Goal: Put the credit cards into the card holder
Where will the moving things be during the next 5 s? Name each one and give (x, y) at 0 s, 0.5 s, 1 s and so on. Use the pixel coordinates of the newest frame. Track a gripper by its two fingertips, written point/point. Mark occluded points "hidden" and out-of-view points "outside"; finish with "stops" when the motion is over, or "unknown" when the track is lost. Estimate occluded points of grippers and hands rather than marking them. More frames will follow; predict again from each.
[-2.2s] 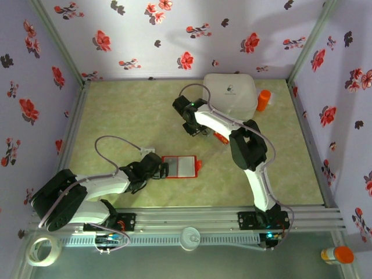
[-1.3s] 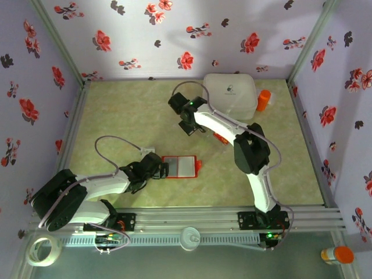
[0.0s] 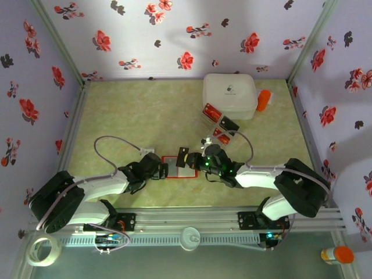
black credit card: (183, 157) (184, 160) (184, 161) (183, 162) (181, 162) (181, 162) (180, 164) (180, 165) stops
robot's right gripper: (186, 158)/(186, 158) (187, 161)/(187, 161) (188, 162)/(188, 162) (186, 162)/(186, 162) (185, 162)/(185, 162) (185, 163)/(185, 163) (184, 165)/(184, 165) (184, 167)/(184, 167) (183, 167)/(183, 167) (182, 168)/(182, 168) (180, 168)/(181, 168)

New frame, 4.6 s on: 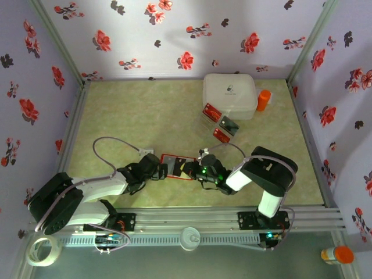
black credit card: (179, 167) (178, 167) (178, 167) (176, 167) (174, 167) (173, 167) (173, 167) (171, 166) stops
robot's right gripper: (182, 168)/(182, 168) (179, 167)/(180, 168) (182, 158)/(187, 160) (182, 164)/(183, 164) (178, 165)/(178, 165) (176, 161)/(176, 161) (179, 165)/(179, 165) (175, 166)/(175, 166) stops

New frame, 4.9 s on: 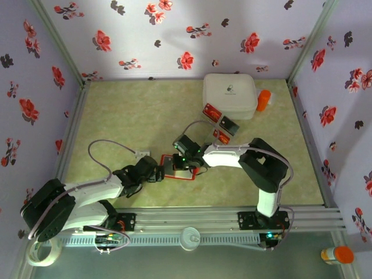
robot's left gripper: (140, 169)/(160, 169) (139, 169)/(159, 169) (144, 160)/(164, 159) (152, 162)/(171, 163) (154, 163)/(174, 164) (155, 164)/(174, 165) (156, 164)/(175, 166) (157, 167)/(176, 168) (159, 166)/(178, 168) stops
robot's right gripper: (175, 166)/(175, 166) (178, 161)/(179, 161) (191, 163)/(191, 163) (191, 164)/(192, 164) (192, 162)/(192, 162) (189, 161)/(190, 161) (185, 160)/(185, 160) (183, 160)/(183, 160) (181, 160)/(181, 160) (181, 160)/(181, 160) (178, 156)/(185, 158)

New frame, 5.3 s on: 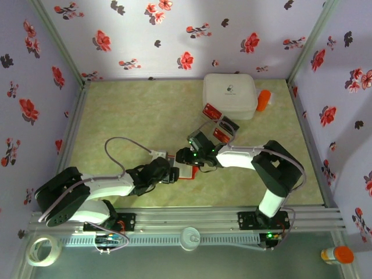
robot's left gripper: (159, 168)/(176, 170) (157, 166)/(176, 168) (146, 161)/(166, 162) (143, 164)/(163, 164) (145, 166)/(165, 167) (146, 168)/(165, 169) stops
robot's right gripper: (178, 158)/(186, 160) (173, 160)/(182, 162) (159, 156)/(169, 158) (159, 158)/(168, 161) (160, 156)/(170, 160) (161, 154)/(170, 158) (183, 137)/(194, 139) (218, 136)/(227, 134) (222, 132)/(228, 130) (222, 134)/(225, 132) (222, 134)/(222, 133)

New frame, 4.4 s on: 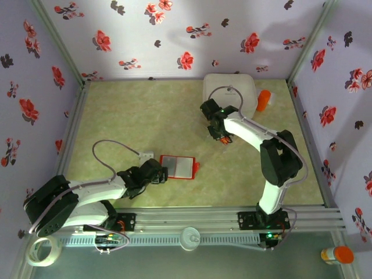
red credit card: (221, 137) (220, 136) (218, 135) (207, 136) (185, 150) (178, 156) (175, 158) (177, 158) (182, 160) stops
robot's right gripper: (222, 134)/(226, 132) (222, 134)/(223, 133) (218, 135)/(218, 134) (210, 130)/(210, 129) (187, 150)/(187, 150) (180, 155)/(180, 155) (180, 157)/(181, 157) (182, 158)/(182, 158) (187, 160)/(187, 160) stops

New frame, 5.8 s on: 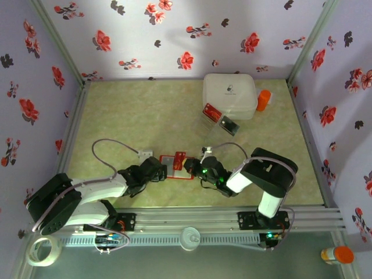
red credit card: (179, 161) (179, 163) (179, 165) (178, 167) (176, 168) (176, 168) (173, 169) (173, 168) (173, 168) (171, 168) (167, 168)
robot's left gripper: (142, 168)/(162, 168) (142, 168)/(162, 168) (142, 168)/(162, 168) (142, 168)/(162, 168) (142, 168)/(162, 168) (141, 169)/(161, 168) (141, 169)/(161, 168) (132, 169)/(153, 167) stops
robot's right gripper: (184, 162)/(184, 162) (184, 167)/(184, 167) (185, 169)/(185, 169) (184, 169)/(184, 169) (181, 169)/(181, 169) (181, 169)/(181, 169) (179, 170)/(179, 170) (178, 169)/(178, 169) (179, 169)/(179, 169) (179, 167)/(179, 168) (173, 168)/(173, 168)

